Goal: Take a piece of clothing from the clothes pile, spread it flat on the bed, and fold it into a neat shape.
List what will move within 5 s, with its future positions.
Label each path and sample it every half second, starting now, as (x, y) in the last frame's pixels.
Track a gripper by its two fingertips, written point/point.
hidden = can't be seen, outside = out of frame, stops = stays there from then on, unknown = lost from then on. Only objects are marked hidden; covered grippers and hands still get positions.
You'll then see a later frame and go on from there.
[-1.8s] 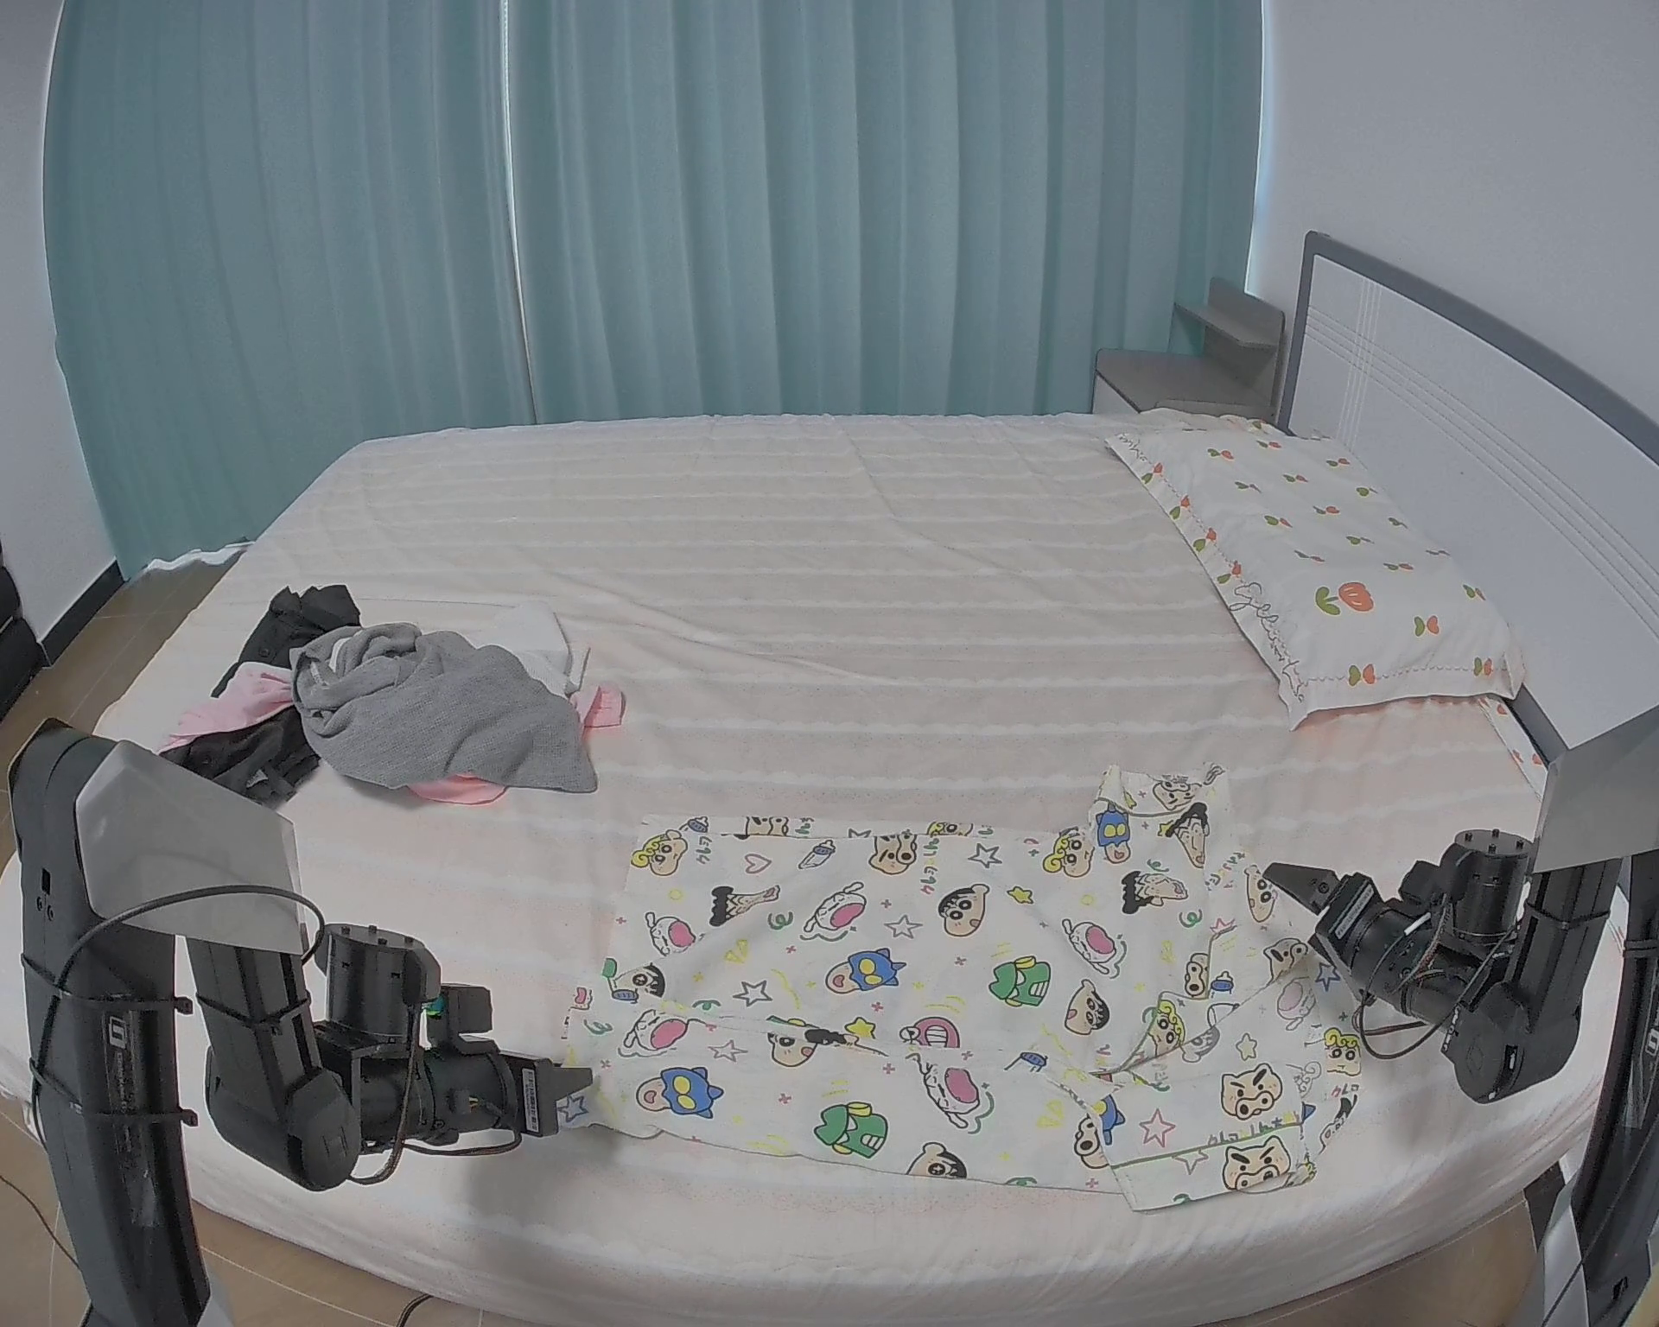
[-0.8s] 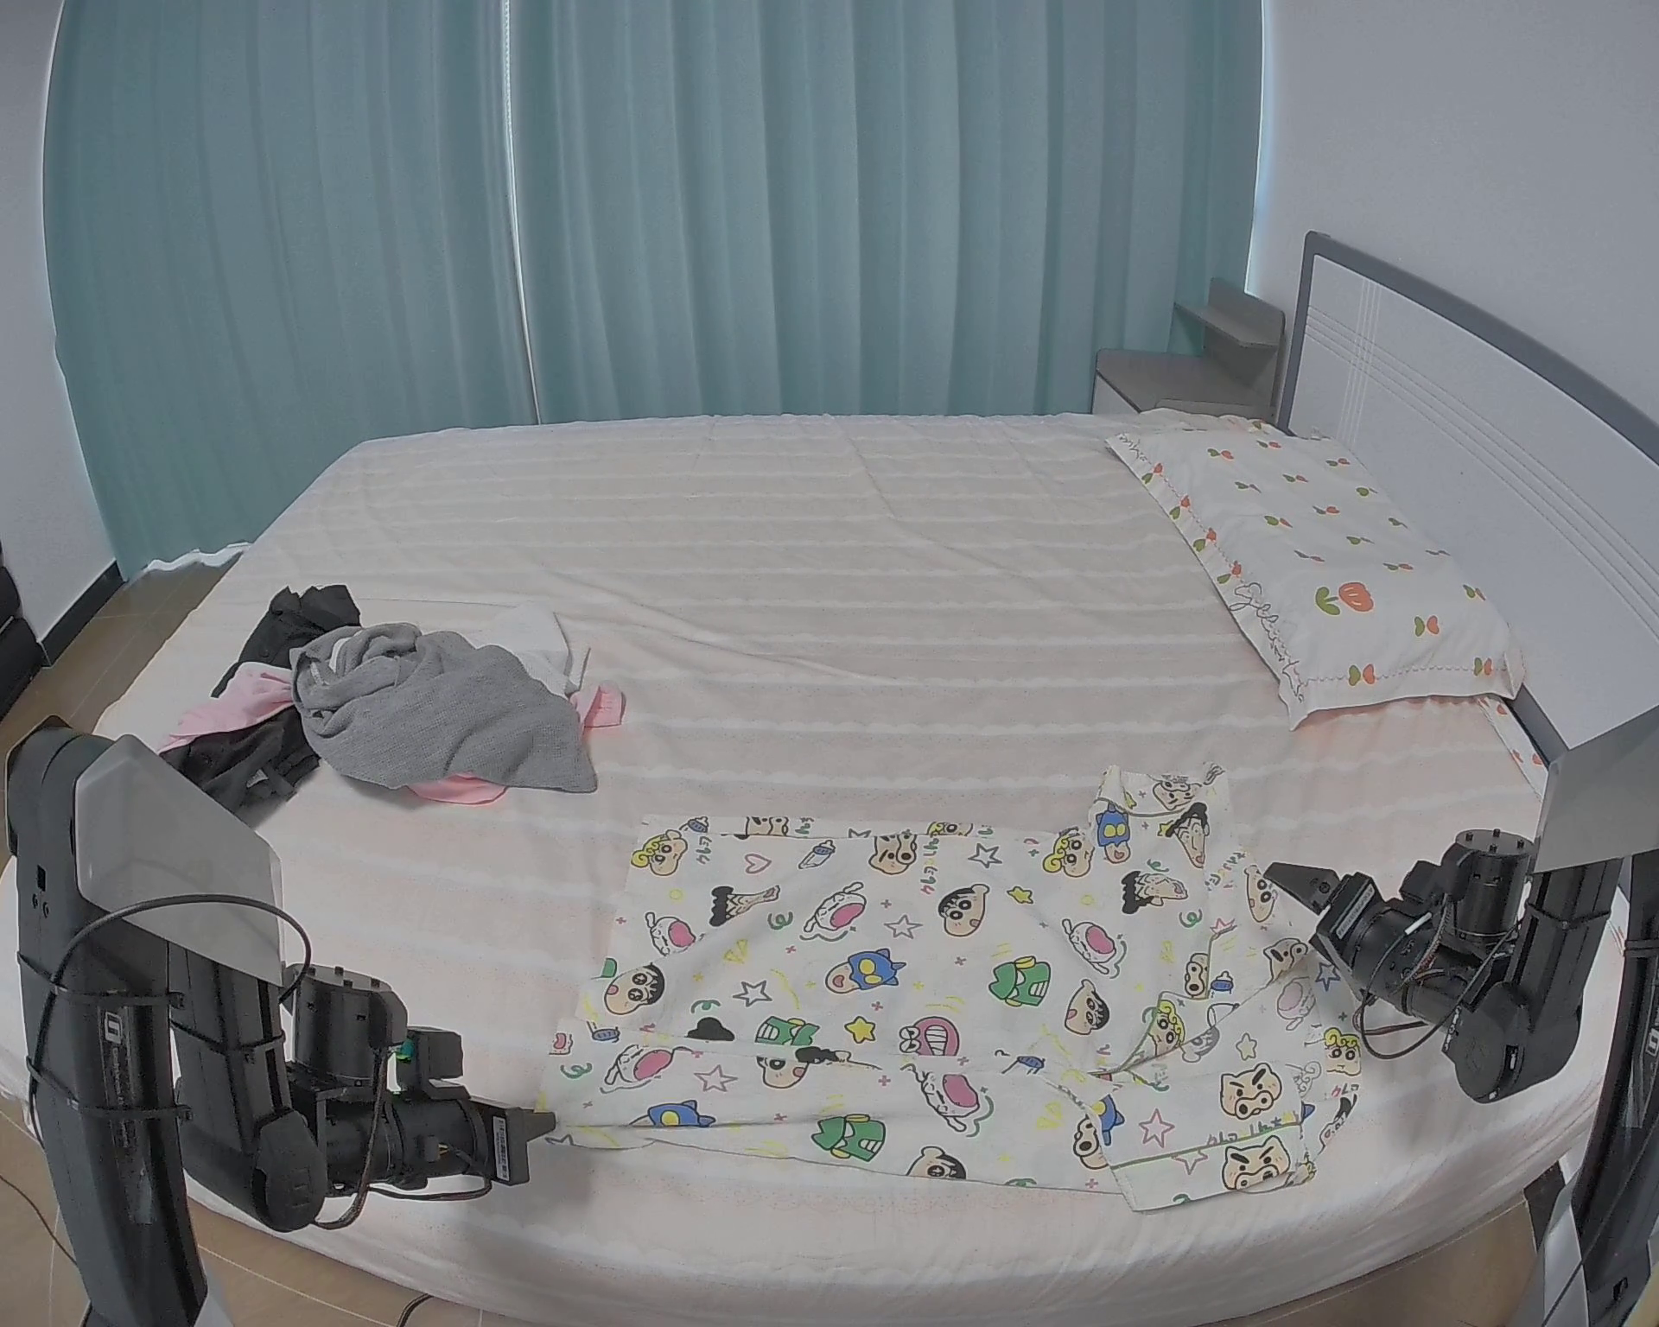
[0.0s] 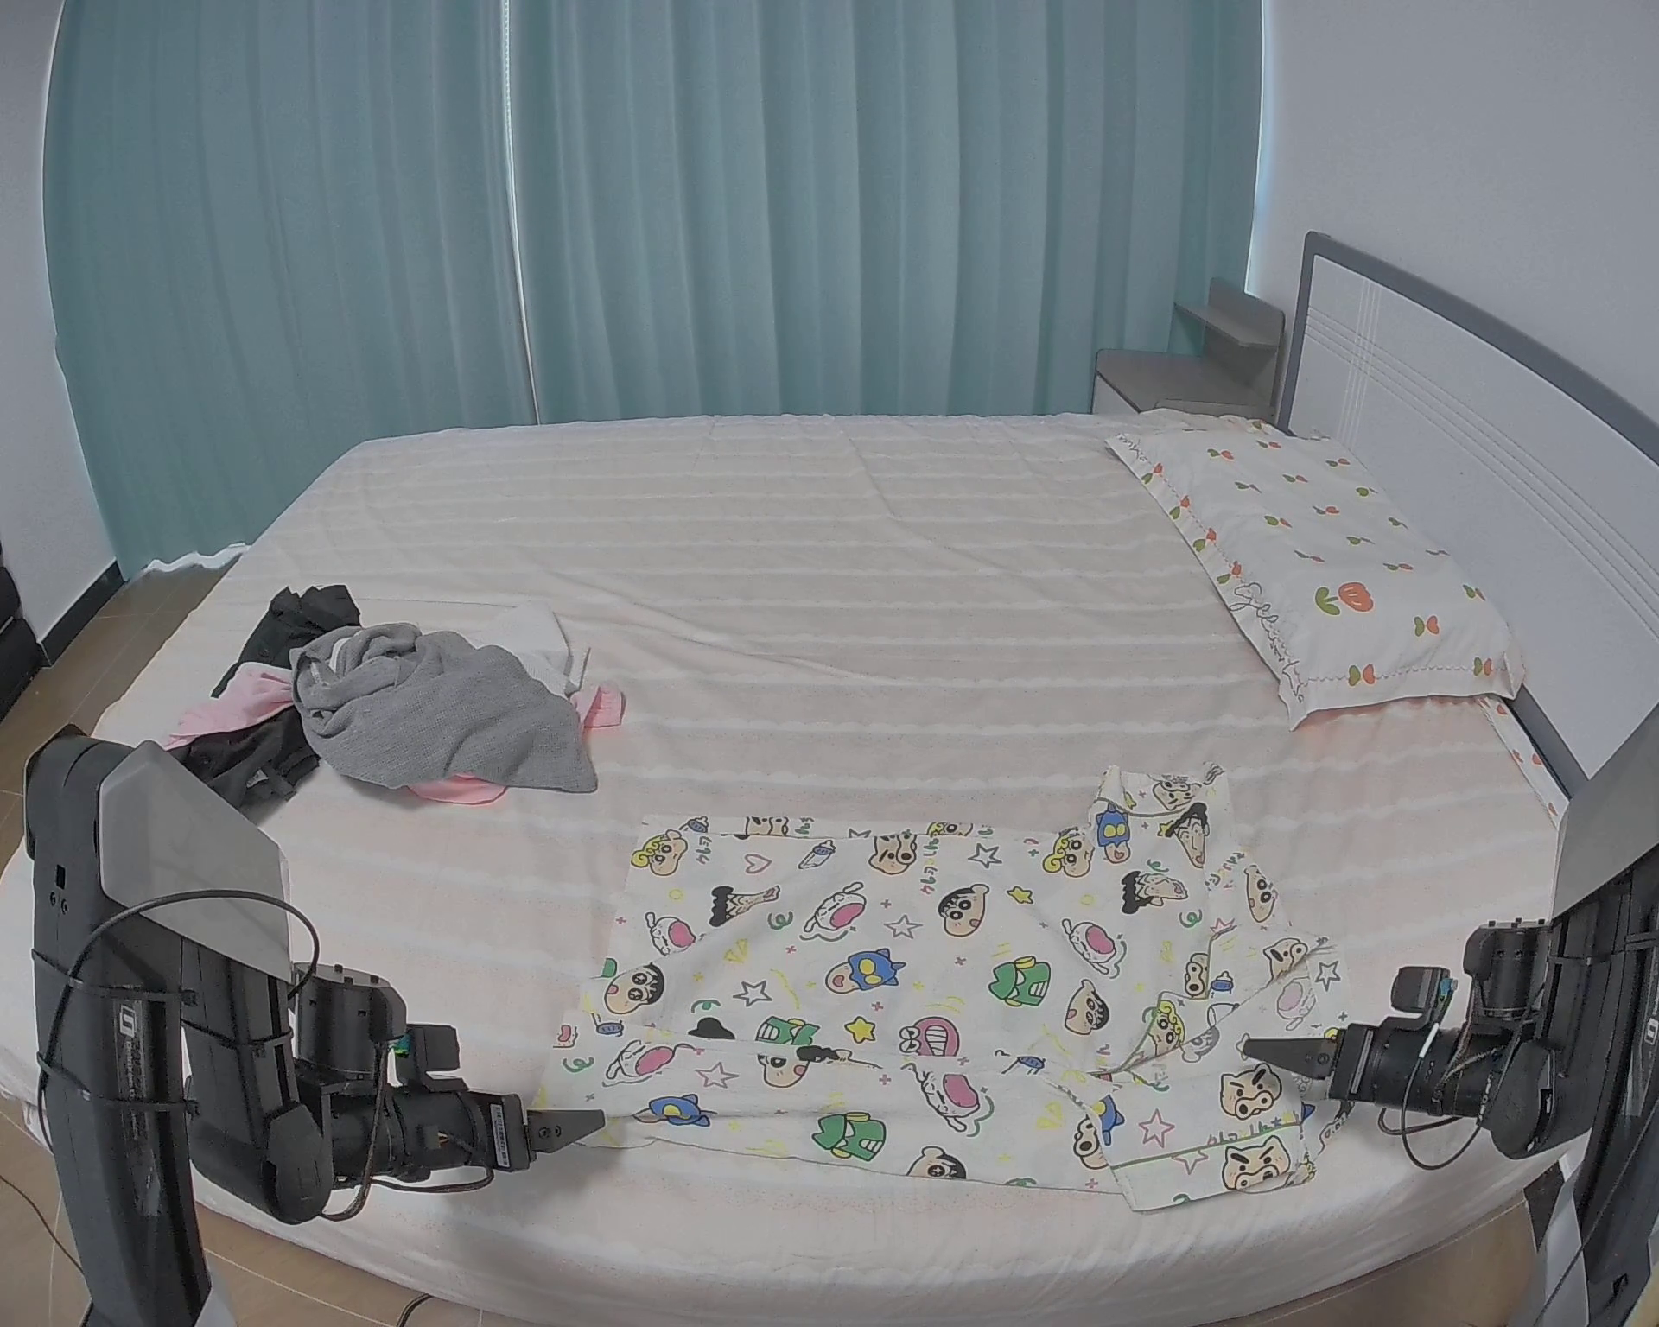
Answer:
robot's left gripper: (506, 1108)/(598, 1117) (507, 1107)/(592, 1107) (507, 1113)/(591, 1114) (507, 1117)/(592, 1118) (507, 1117)/(592, 1119) (498, 1050)/(585, 1037) (544, 1013)/(637, 1007) (589, 1024)/(616, 1023) (587, 1018)/(592, 1017) (535, 1010)/(623, 1004) (469, 951)/(557, 913)
robot's right gripper: (1248, 1054)/(1302, 1058) (1220, 1105)/(1275, 1094) (1238, 1094)/(1240, 1093) (1256, 1044)/(1258, 1044) (1255, 1022)/(1258, 1021) (1221, 1041)/(1274, 1030) (1217, 1056)/(1270, 1045) stops

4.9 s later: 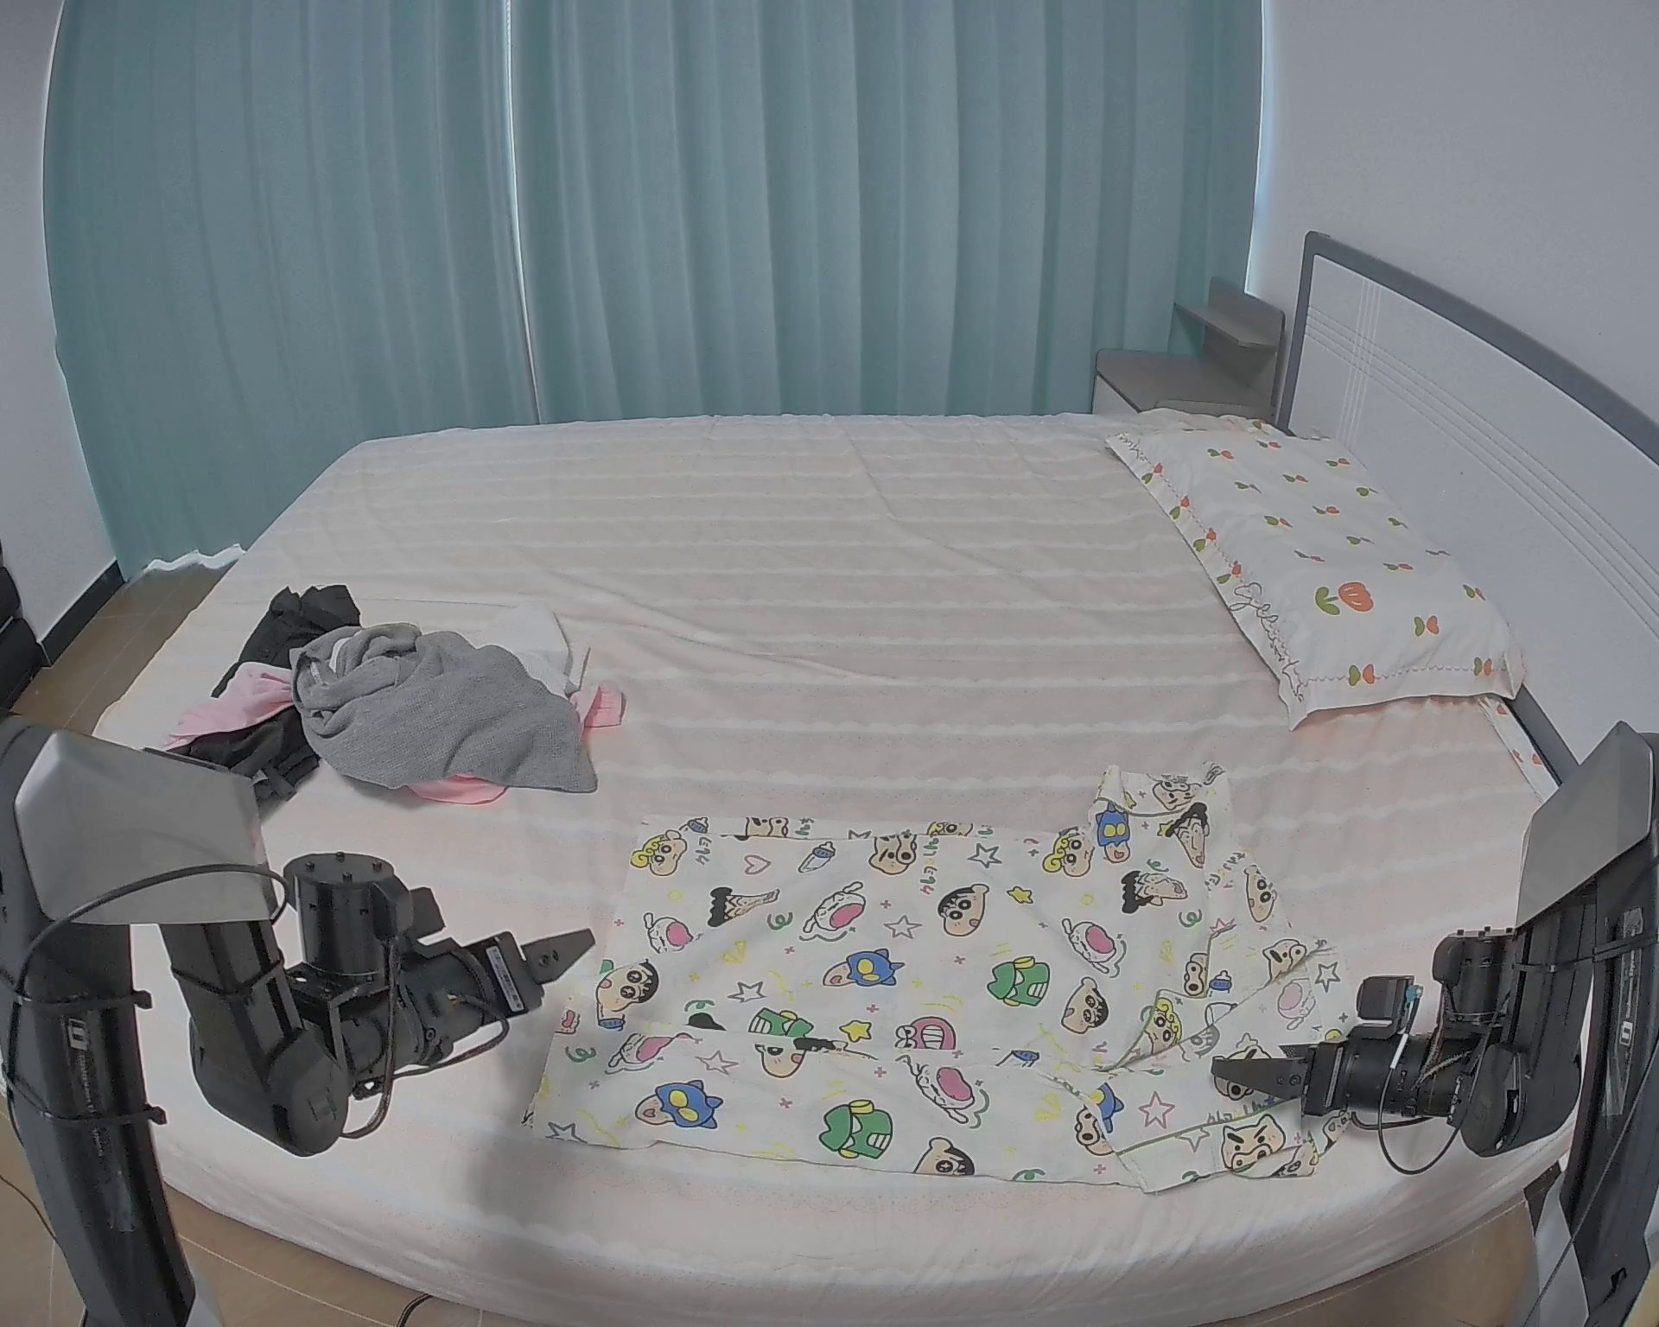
white cartoon-print shirt: (959, 998) (959, 1001) (960, 1015) (964, 1046) (964, 1052) (964, 1052) (961, 1047) (956, 1042) stops
robot's left gripper: (486, 961)/(574, 928) (453, 932)/(538, 886) (473, 932)/(561, 888) (542, 892)/(637, 866) (598, 868)/(691, 847) (630, 883)/(720, 866) (648, 840)/(653, 839) (630, 807)/(634, 806) (619, 799)/(623, 798) stops
robot's right gripper: (1217, 1065)/(1270, 1054) (1217, 1065)/(1270, 1054) (1221, 1054)/(1274, 1043) (1223, 1050)/(1276, 1038) (1225, 1047)/(1278, 1036) (1229, 1042)/(1281, 1031) (1248, 982)/(1297, 988) (1234, 873)/(1291, 893) (1212, 829)/(1275, 857) (1181, 828)/(1246, 854) (1194, 845)/(1198, 847)

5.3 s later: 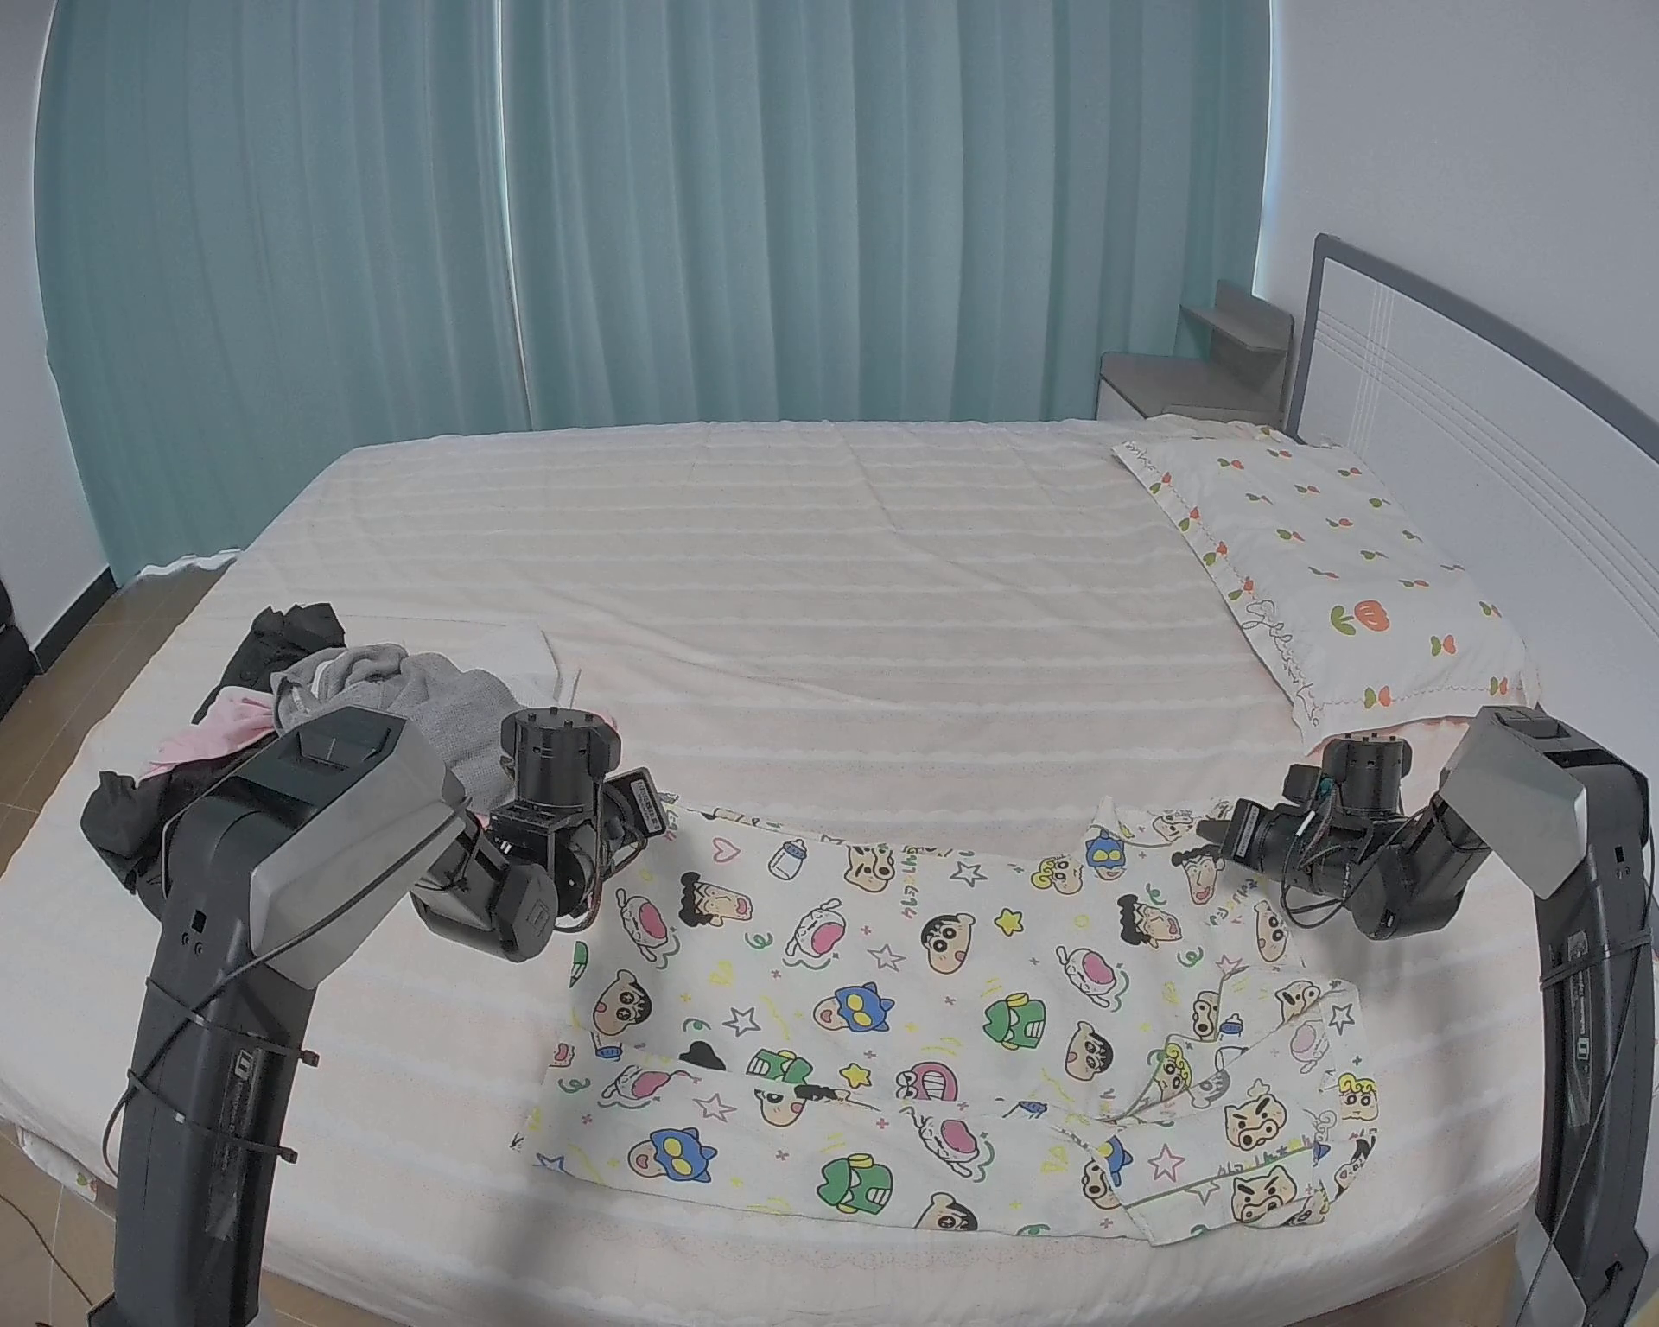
white cartoon-print shirt: (949, 1034) (947, 1036) (946, 1037) (946, 1038) (945, 1038) (943, 1043) (942, 1059) (941, 1076) (943, 1082) stops
robot's left gripper: (610, 792)/(614, 791) (602, 793)/(607, 792) (603, 797)/(608, 795) (606, 798)/(610, 797) (601, 802)/(605, 801) (594, 802)/(598, 800) (577, 833)/(582, 832) (556, 893)/(561, 893) (548, 949)/(553, 948) (543, 988)/(555, 987) (495, 1021)/(602, 1003)
robot's right gripper: (1205, 821)/(1208, 822) (1221, 813)/(1223, 814) (1188, 811)/(1235, 837) (1166, 840)/(1185, 850) (1197, 837)/(1199, 839) (1221, 846)/(1223, 847) (1243, 912)/(1245, 912) (1249, 1001)/(1251, 1001) (1259, 1035)/(1261, 1035) (1263, 1077)/(1265, 1076) (1256, 1106)/(1306, 1089)

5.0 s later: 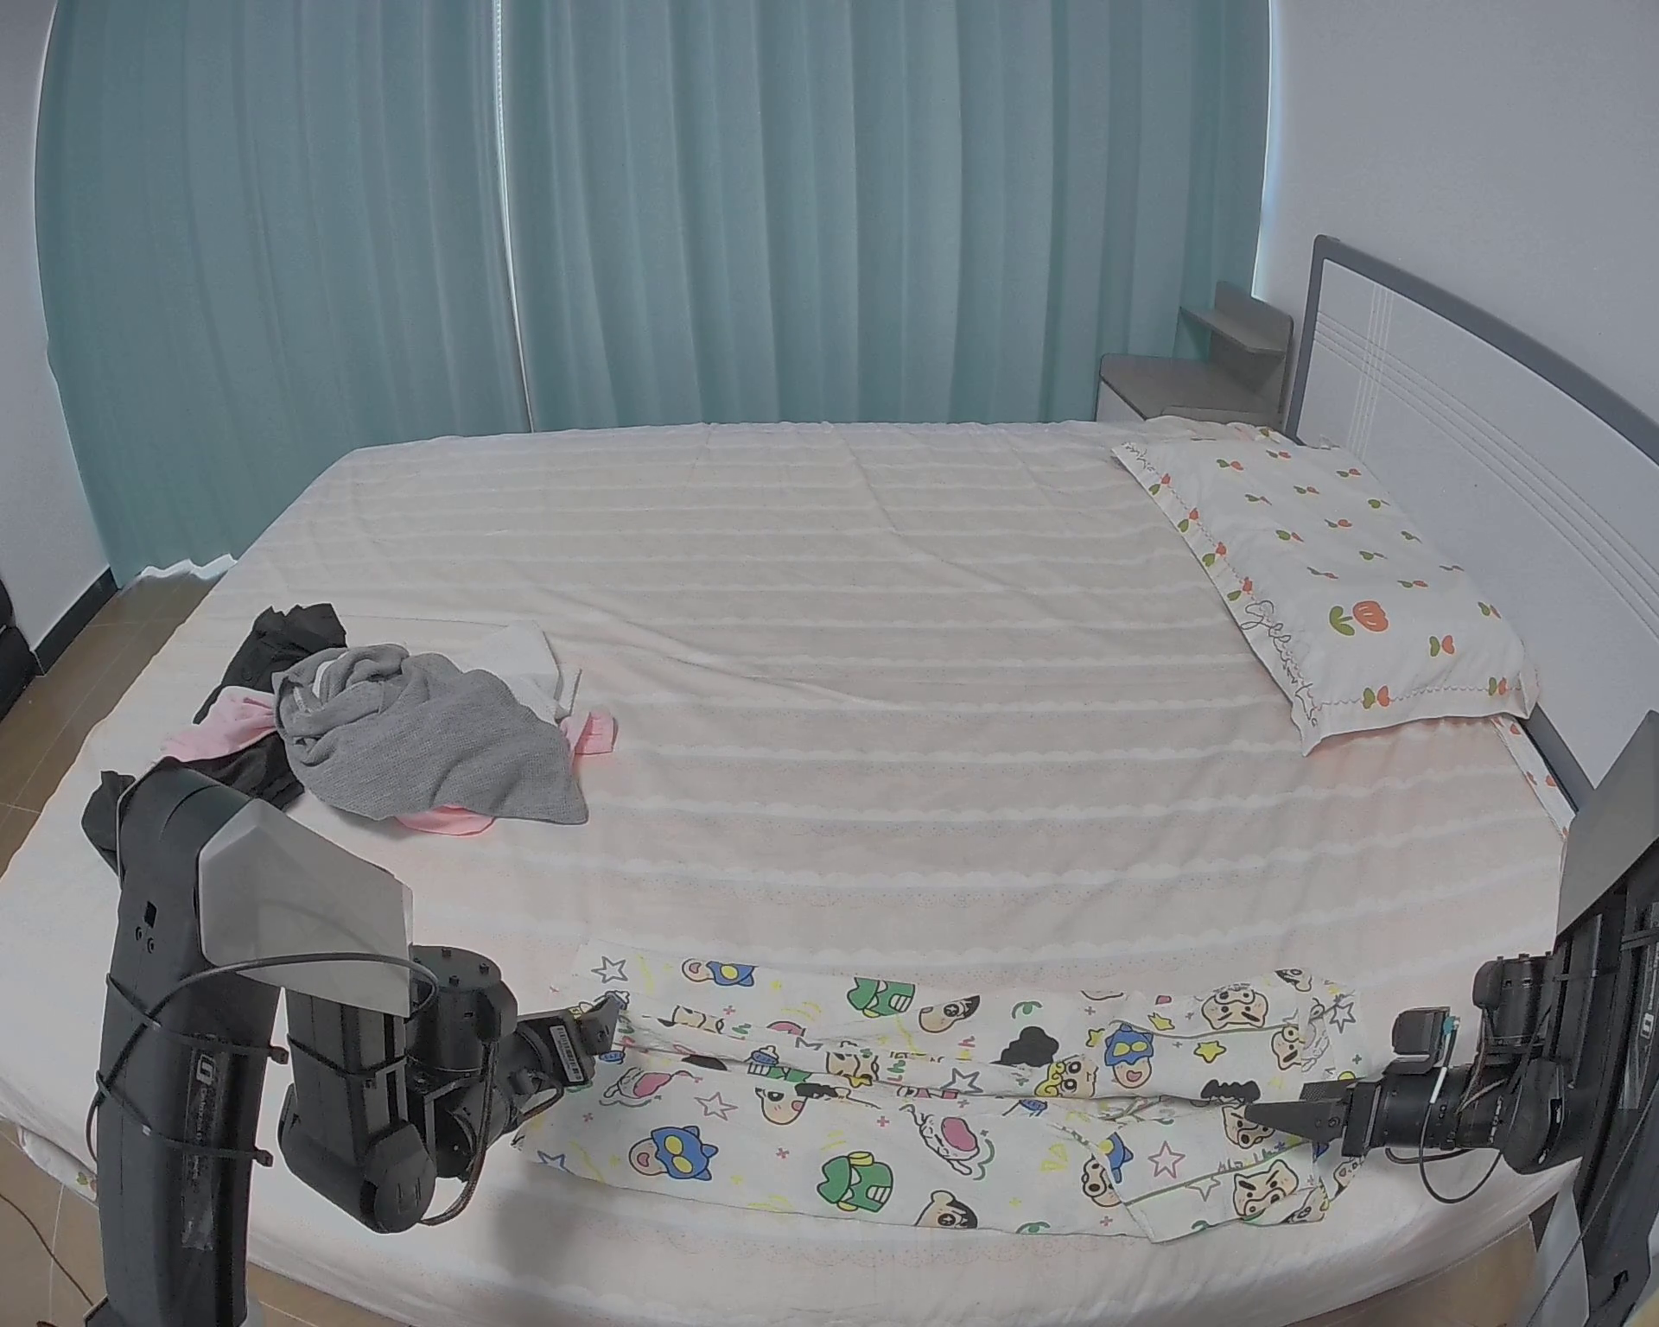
robot's left gripper: (495, 1021)/(602, 1003) (484, 1014)/(557, 943) (508, 1025)/(567, 944) (507, 1030)/(567, 950) (506, 1030)/(567, 950) (506, 1030)/(567, 951) (506, 1032)/(568, 953) (507, 1033)/(569, 954) (506, 1035)/(570, 957) (500, 1015)/(571, 943) (533, 991)/(629, 951)
robot's right gripper: (1256, 1106)/(1306, 1089) (1324, 1025)/(1369, 1028) (1252, 966)/(1305, 982) (1249, 990)/(1274, 997) (1277, 967)/(1280, 968) (1280, 960)/(1283, 961) (1275, 924)/(1325, 951) (1195, 987)/(1249, 1006) (1171, 1024)/(1231, 1043) (1196, 1029)/(1250, 1055) (1219, 1016)/(1268, 1046)

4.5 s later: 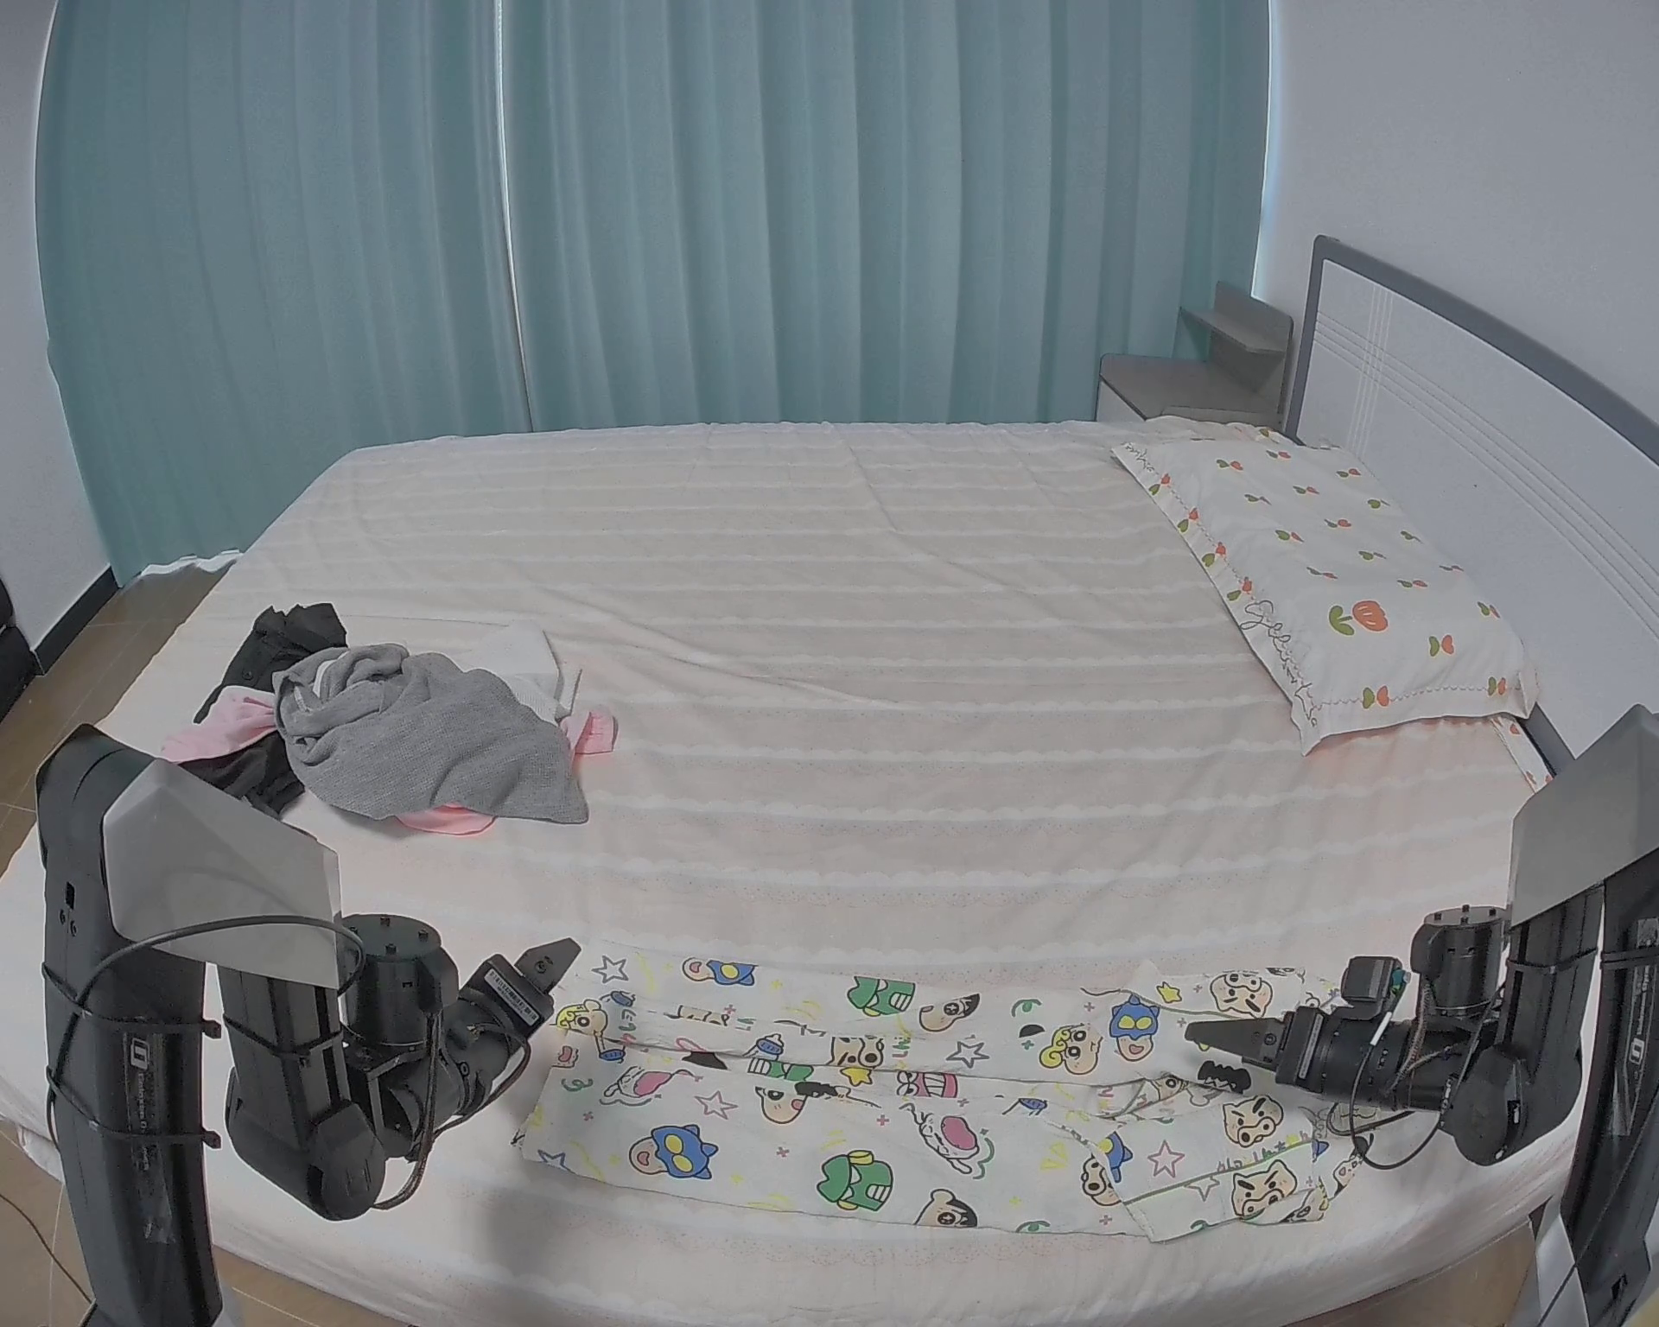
robot's left gripper: (500, 1015)/(571, 943) (533, 991)/(629, 951) (548, 972)/(647, 961) (600, 986)/(610, 986) (598, 928)/(602, 928) (608, 874)/(613, 874) (596, 941)/(601, 941) (580, 1028)/(585, 1029) (516, 1053)/(618, 1076) (459, 1035)/(552, 1021) (548, 1036)/(649, 1027)

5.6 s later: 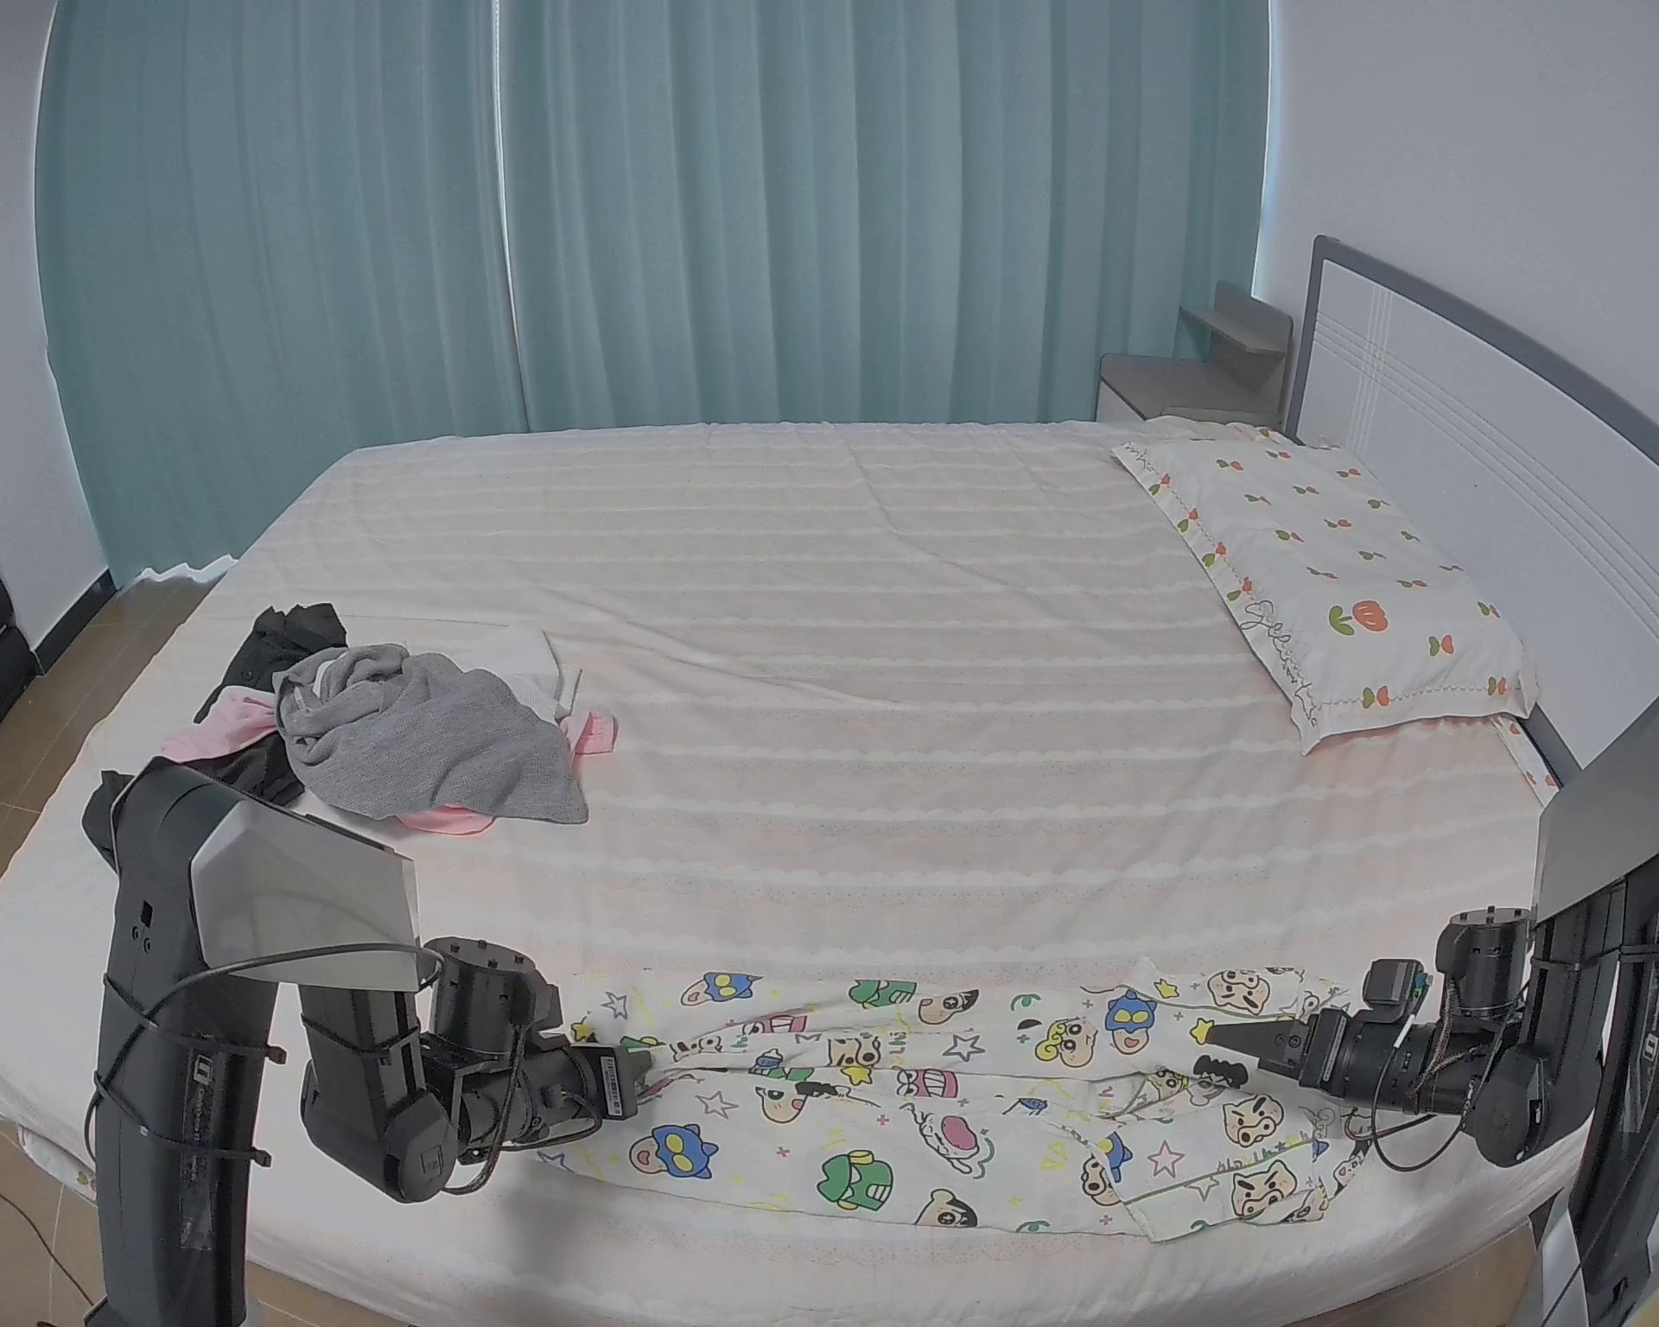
white cartoon-print shirt: (946, 1094) (936, 1094) (855, 1078) (674, 1054) (595, 1043) (541, 1035) (594, 1037) (628, 1051) (644, 1045) (647, 1033) (650, 1020)
robot's left gripper: (613, 1056)/(636, 1057) (592, 1026)/(599, 1026) (483, 977)/(490, 977) (282, 922)/(288, 920) (154, 854)/(159, 852) (286, 859)/(293, 858) (547, 911)/(556, 912) (724, 963)/(734, 964) (693, 950)/(830, 954) (635, 922)/(786, 908) (573, 987)/(714, 952)
robot's right gripper: (1213, 1032)/(1263, 1060) (1217, 1027)/(1267, 1055) (1237, 1004)/(1285, 1037) stops

